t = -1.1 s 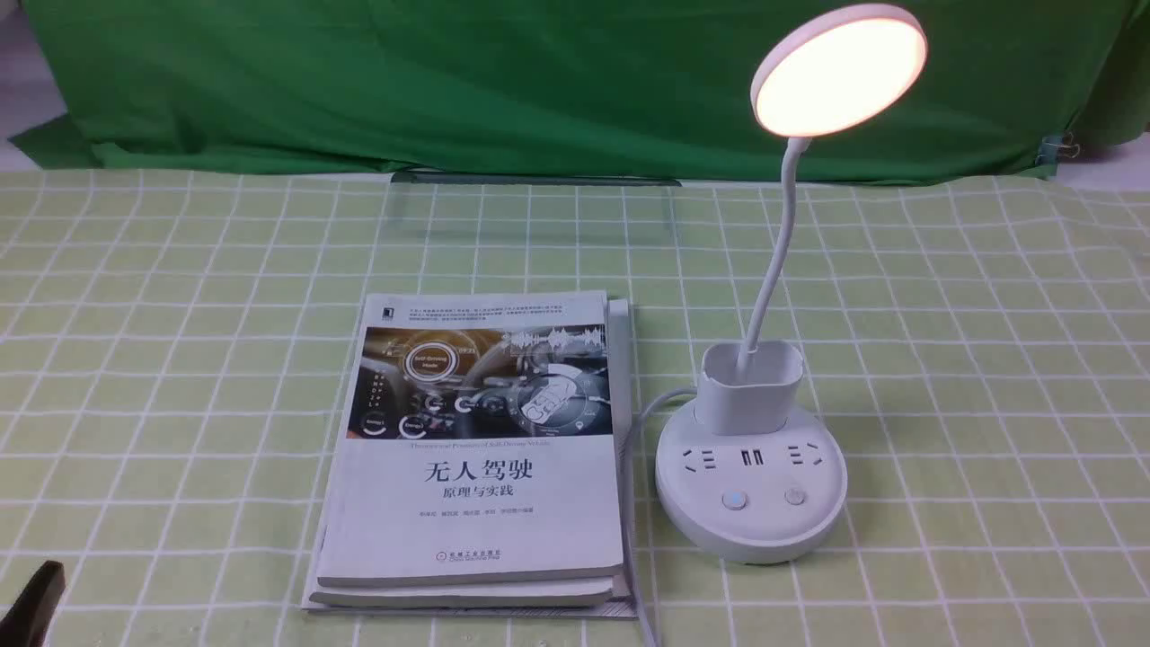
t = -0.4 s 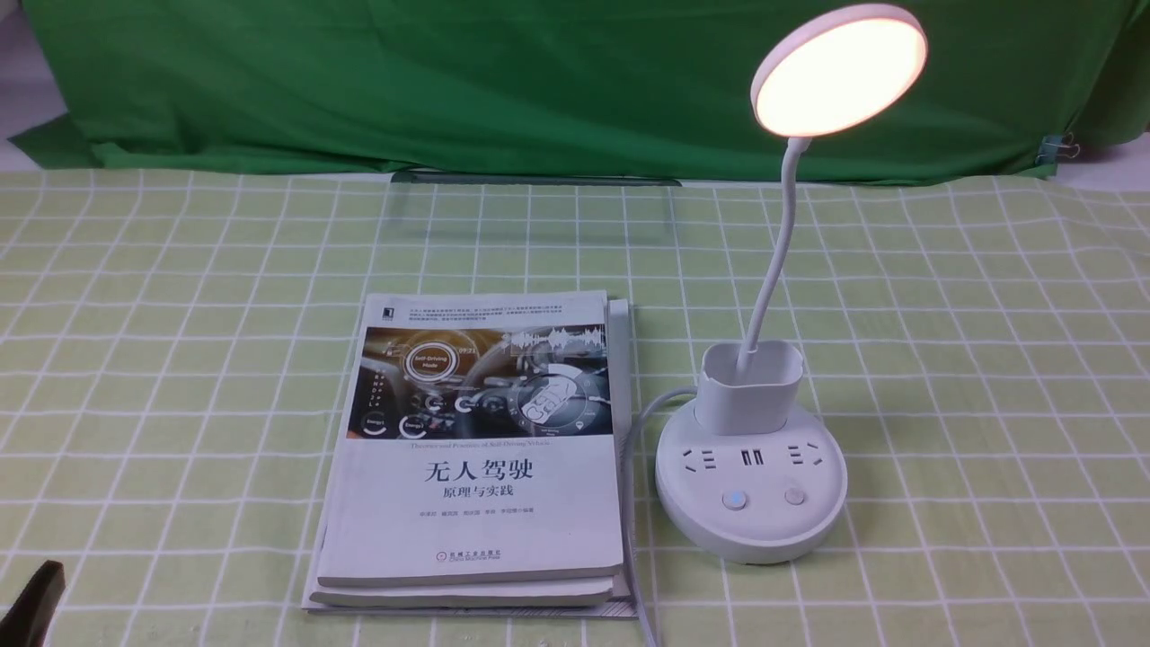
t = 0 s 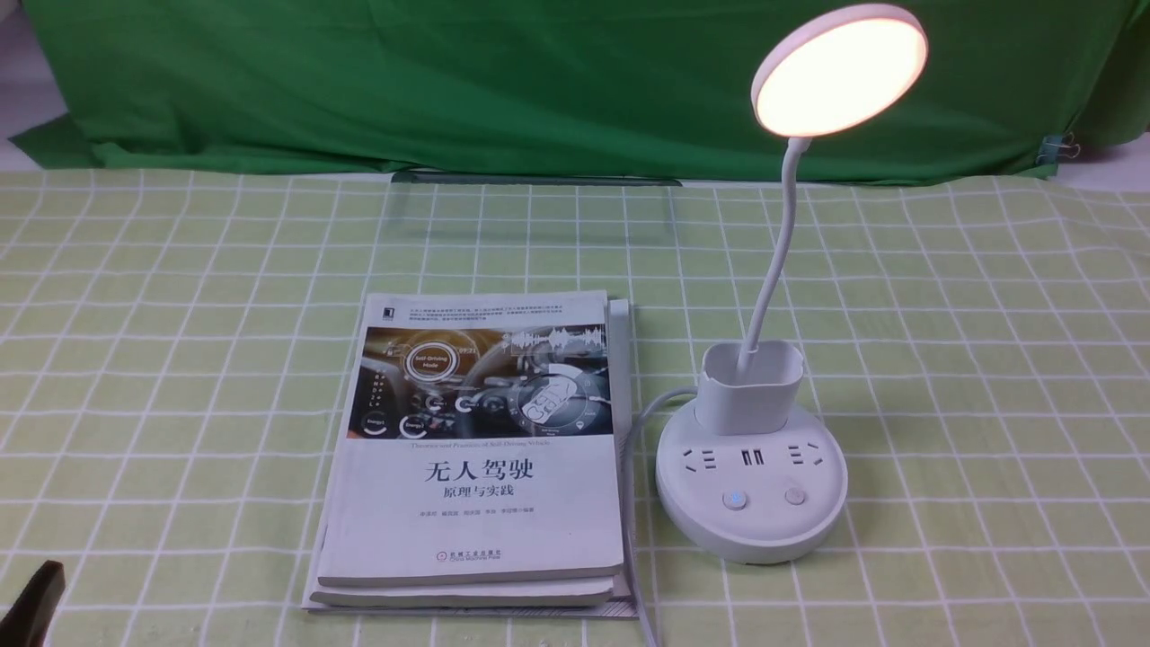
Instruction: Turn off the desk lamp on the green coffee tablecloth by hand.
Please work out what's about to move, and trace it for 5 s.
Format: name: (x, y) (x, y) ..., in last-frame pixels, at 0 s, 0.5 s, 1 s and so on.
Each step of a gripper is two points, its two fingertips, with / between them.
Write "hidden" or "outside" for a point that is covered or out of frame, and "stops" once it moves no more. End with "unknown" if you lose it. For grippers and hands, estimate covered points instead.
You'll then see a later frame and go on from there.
robot's right gripper: outside outside outside (998, 554)/(1005, 553) (822, 480)/(827, 479) (802, 487)/(807, 485) (796, 503)/(801, 501) (792, 472)/(797, 470) (796, 487)/(801, 486) (797, 467)/(802, 465) (800, 487)/(806, 485)

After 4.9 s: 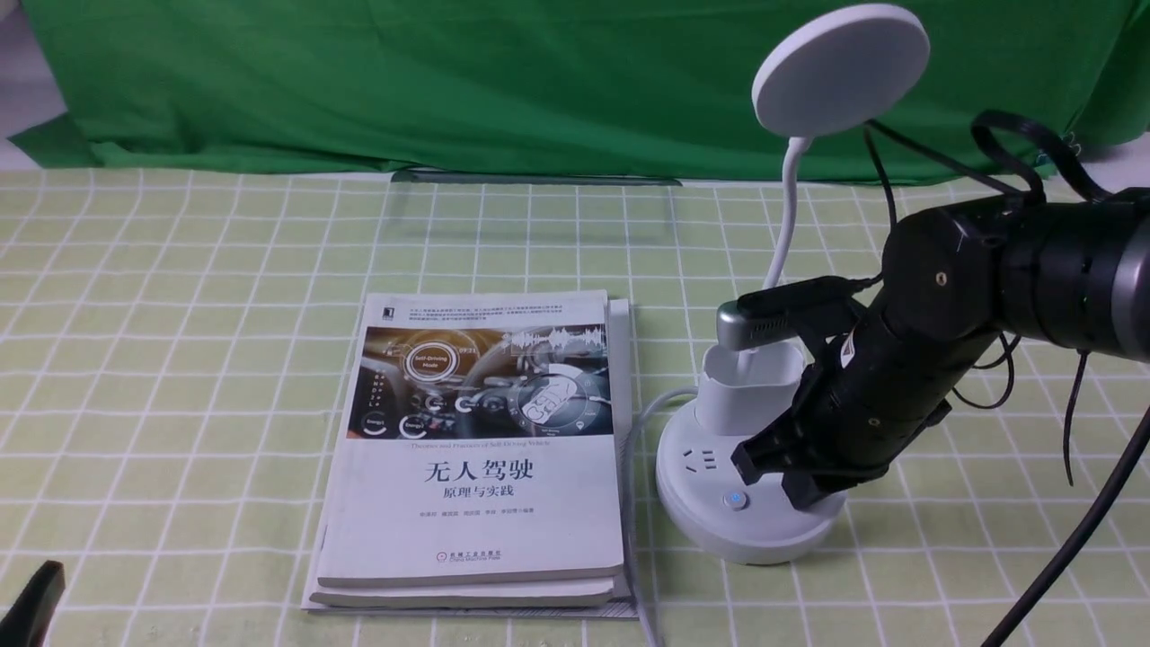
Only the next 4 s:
robot's right gripper: (795, 492)/(800, 490) (906, 511)/(913, 508) (995, 482)/(1005, 478) outside outside outside outside outside outside

